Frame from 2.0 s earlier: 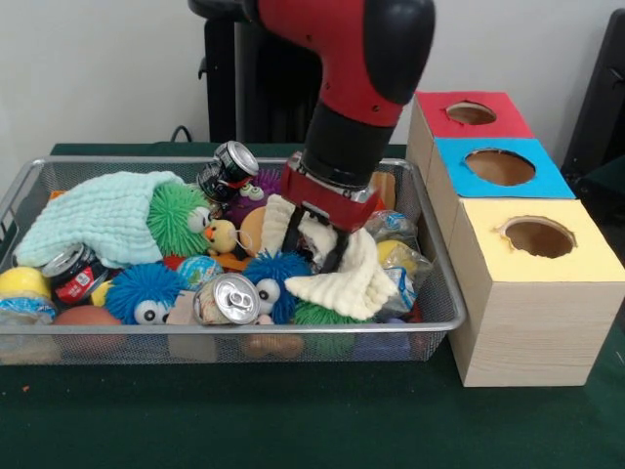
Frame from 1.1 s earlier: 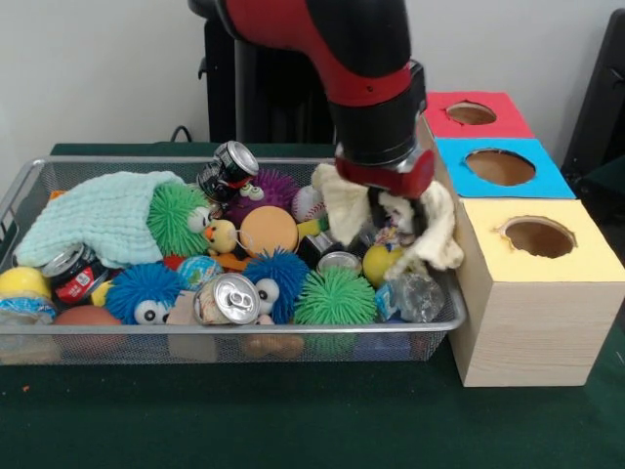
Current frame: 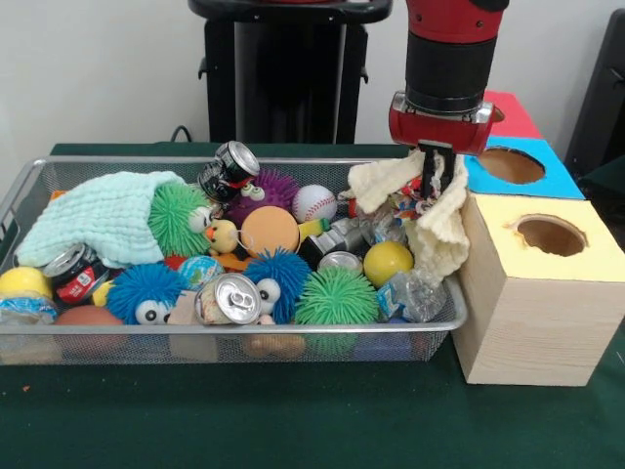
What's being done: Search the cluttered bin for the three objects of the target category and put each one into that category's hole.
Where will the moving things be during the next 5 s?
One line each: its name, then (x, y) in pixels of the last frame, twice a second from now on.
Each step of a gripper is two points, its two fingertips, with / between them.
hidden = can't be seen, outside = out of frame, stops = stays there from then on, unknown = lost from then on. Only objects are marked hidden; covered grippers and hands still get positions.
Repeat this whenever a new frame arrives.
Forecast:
crumpled polka-dot paper: (418, 191) (393, 192) (334, 131) (255, 36) (219, 14) (214, 36) (215, 71) (180, 241) stops
cream cloth: (420, 207) (414, 206) (355, 172) (309, 125) (296, 121) (284, 141) (278, 172) (269, 267) stops
gripper: (430, 200)/(430, 200) (414, 200)/(414, 200) (359, 134)/(359, 134) outside outside (249, 8)/(249, 8) (252, 49)/(252, 49) (256, 81)/(229, 49) (227, 94)/(200, 62) (192, 171)/(164, 146) (216, 212)/(186, 193)

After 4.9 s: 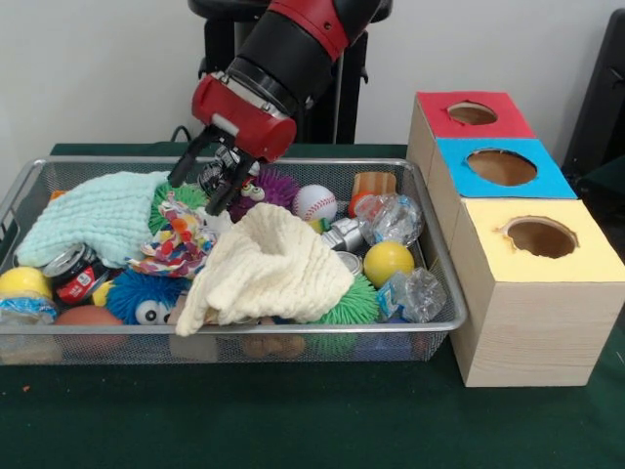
crumpled polka-dot paper: (180, 240) (180, 240) (180, 240) (180, 240) (180, 240) (180, 240) (180, 240) (191, 236) (213, 231) (216, 229) (242, 205)
gripper: (201, 204)/(172, 183) (252, 213)/(220, 195) (283, 206)/(248, 190) (262, 214)/(228, 196) (215, 232)/(185, 212) (177, 227)/(150, 206) (157, 229)/(131, 208) (188, 246)/(163, 226) (231, 244)/(206, 226) (231, 234)/(231, 234) (241, 200)/(241, 200)

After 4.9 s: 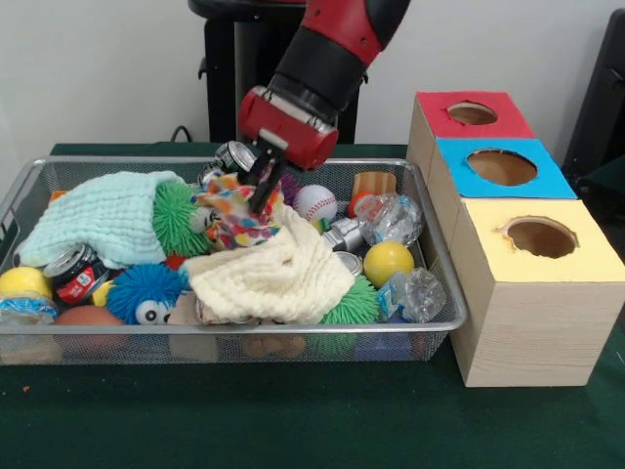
crumpled polka-dot paper: (237, 212) (281, 145) (352, 109) (424, 87) (496, 84) (567, 117) (591, 148) (593, 186) (573, 212) (557, 208) (545, 184)
gripper: (240, 202)/(240, 202) (275, 132)/(275, 132) (343, 95)/(343, 95) (407, 62)/(407, 62) (481, 69)/(481, 69) (553, 101)/(553, 101) (583, 132)/(583, 132) (583, 170)/(583, 170) (563, 198)/(563, 198) (550, 210)/(550, 210) (532, 185)/(532, 185)

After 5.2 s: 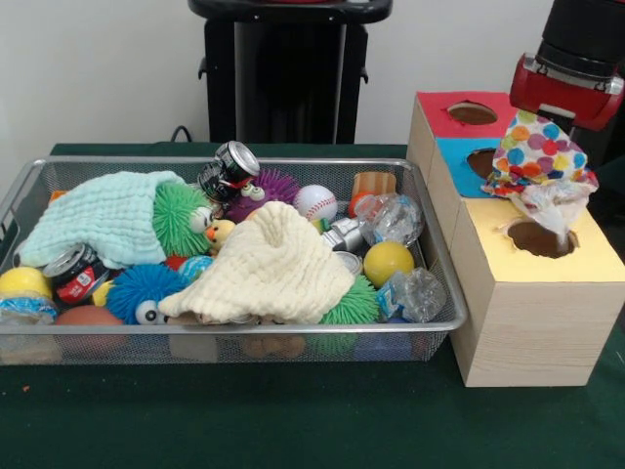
crumpled polka-dot paper: (541, 170) (537, 163) (531, 176) (540, 192) (540, 221) (547, 227) (548, 236) stops
gripper: (529, 173)/(529, 173) (523, 167)/(523, 167) (514, 180)/(514, 180) (523, 184)/(523, 184) (529, 215)/(529, 215) (529, 234)/(529, 234) (529, 277)/(529, 277) (536, 291)/(536, 291) (534, 291)/(534, 291) (531, 280)/(531, 280) (533, 269)/(533, 269)

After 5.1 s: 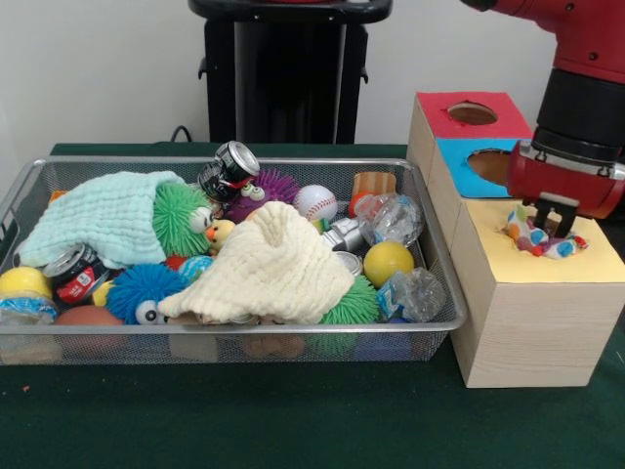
crumpled polka-dot paper: (545, 237) (545, 236) (547, 233) (549, 231) (549, 231) (549, 231) (549, 231) (549, 231) (549, 231) (546, 226) (549, 216)
gripper: (533, 268)/(533, 268) (531, 260)/(531, 260) (525, 227)/(525, 227) (564, 208)/(529, 192) (562, 202)/(524, 184) (568, 185)/(546, 177) (557, 179)/(557, 179) (560, 231)/(560, 231) (550, 270)/(550, 270) (551, 253)/(551, 253) (570, 217)/(570, 217)

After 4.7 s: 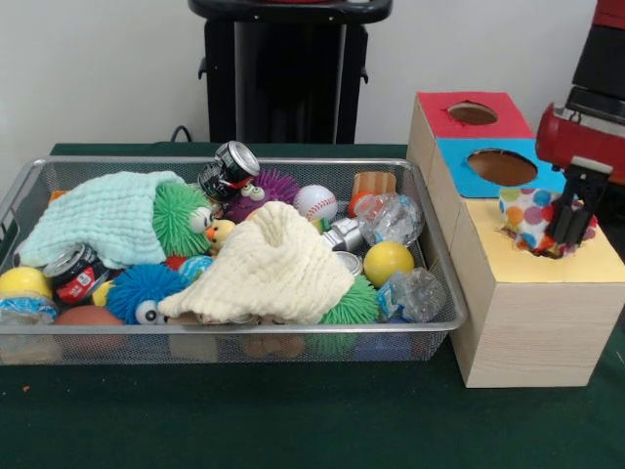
crumpled polka-dot paper: (545, 223) (552, 211) (542, 213) (539, 215) (538, 225) (535, 237) stops
gripper: (560, 237)/(560, 237) (572, 208)/(572, 208) (555, 215)/(555, 215) (541, 221)/(541, 221) (545, 248)/(545, 248) (528, 286)/(528, 286) (538, 290)/(538, 290) (530, 260)/(530, 260) (574, 186)/(574, 186) (524, 109)/(524, 109) (419, 58)/(419, 58)

